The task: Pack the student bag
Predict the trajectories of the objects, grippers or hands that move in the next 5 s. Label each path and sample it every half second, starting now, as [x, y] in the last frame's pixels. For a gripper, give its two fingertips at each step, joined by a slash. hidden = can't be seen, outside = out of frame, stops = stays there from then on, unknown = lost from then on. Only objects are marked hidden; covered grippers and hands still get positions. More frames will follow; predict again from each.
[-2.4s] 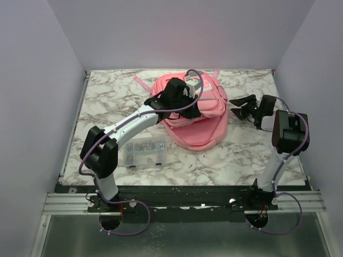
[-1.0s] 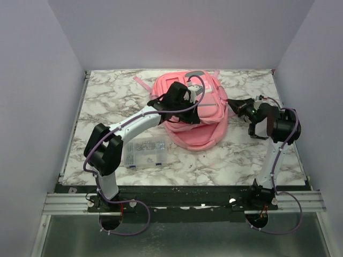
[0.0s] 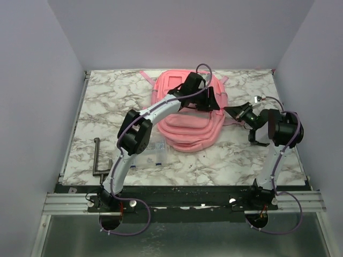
pink backpack: [190, 110] [189, 110] [188, 111] [188, 111] [188, 111] [188, 111] [189, 109] [189, 107] [193, 106] [194, 103] [194, 102]
clear plastic organizer box: [145, 153] [139, 153] [135, 154] stops
robot's left gripper: [212, 108]/[218, 108] [212, 97]/[216, 94] [215, 97]/[220, 93] [205, 94]/[213, 92] [188, 127]/[198, 128] [187, 128]/[196, 131] [185, 133]/[194, 136] [192, 136]/[202, 139] [189, 130]/[198, 131] [189, 126]/[198, 126] [190, 126]/[198, 126]
robot's right gripper: [224, 108]/[224, 108] [215, 121]/[215, 121] [203, 142]/[208, 144] [210, 123]/[220, 132] [207, 123]/[214, 130] [204, 122]/[210, 130] [207, 121]/[207, 121] [208, 116]/[208, 116] [212, 117]/[214, 125] [203, 130]/[209, 131] [196, 132]/[201, 132]

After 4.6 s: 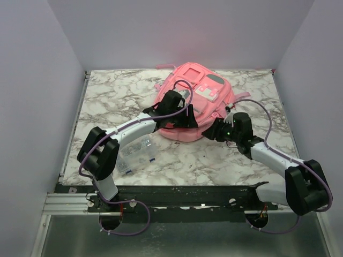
pink backpack: [194, 102] [194, 102] [194, 102] [194, 102] [194, 101] [194, 101] [193, 101] [193, 100] [194, 99] [196, 99] [202, 101]
robot's left gripper: [189, 126]/[198, 126] [190, 126]/[198, 126] [191, 126]/[200, 126] [191, 126]/[200, 128] [187, 135]/[196, 137] [190, 136]/[199, 138] [189, 137]/[194, 138] [190, 135]/[197, 135] [189, 128]/[196, 128] [192, 130]/[192, 130] [188, 133]/[188, 133]
robot's right gripper: [203, 133]/[208, 133] [196, 132]/[200, 132] [189, 135]/[189, 135] [200, 126]/[208, 133] [196, 122]/[200, 130] [198, 127]/[202, 135] [196, 126]/[196, 126] [197, 122]/[197, 122] [198, 121]/[198, 121] [201, 122]/[201, 122] [211, 125]/[211, 125]

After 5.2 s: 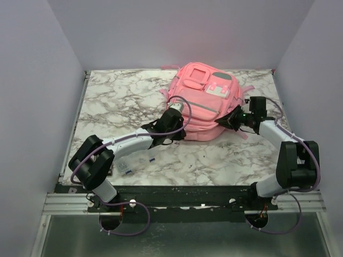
pink backpack: [205, 101] [204, 100] [204, 105] [205, 108] [205, 107] [204, 106] stops
robot's left gripper: [184, 134]/[184, 134] [194, 136]/[194, 136] [208, 143]/[208, 143] [210, 145]/[211, 145] [188, 134]/[188, 134] [207, 140]/[207, 140] [210, 141]/[210, 141] [189, 133]/[189, 133] [171, 113]/[171, 113] [173, 129]/[177, 128] [175, 130]/[182, 129]
robot's right gripper: [217, 122]/[217, 122] [216, 118]/[226, 123] [217, 126]/[223, 135] [221, 132]/[221, 132] [224, 120]/[225, 121] [222, 123]/[231, 129] [222, 129]/[224, 131] [229, 127]/[229, 127] [228, 126]/[228, 126] [228, 122]/[234, 128] [209, 131]/[213, 142]

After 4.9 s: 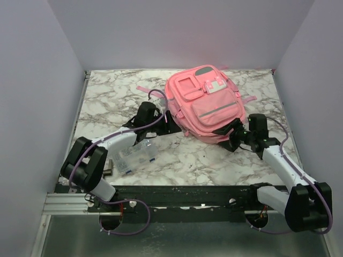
robot's left gripper: [174, 131]/[181, 130] [174, 130]/[181, 129] [174, 133]/[182, 132] [180, 133]/[189, 133] [185, 131]/[193, 132] [189, 128]/[196, 131] [191, 128]/[191, 128] [181, 121]/[181, 121] [173, 121]/[180, 118] [149, 95]/[161, 96] [92, 84]/[116, 95]
robot's right gripper: [213, 132]/[218, 142] [204, 132]/[206, 141] [208, 131]/[208, 131] [208, 124]/[208, 124] [208, 122]/[208, 122] [208, 121]/[208, 121] [210, 121]/[210, 121] [212, 120]/[212, 120] [215, 123]/[225, 133] [248, 91]/[267, 98] [277, 81]/[300, 88]

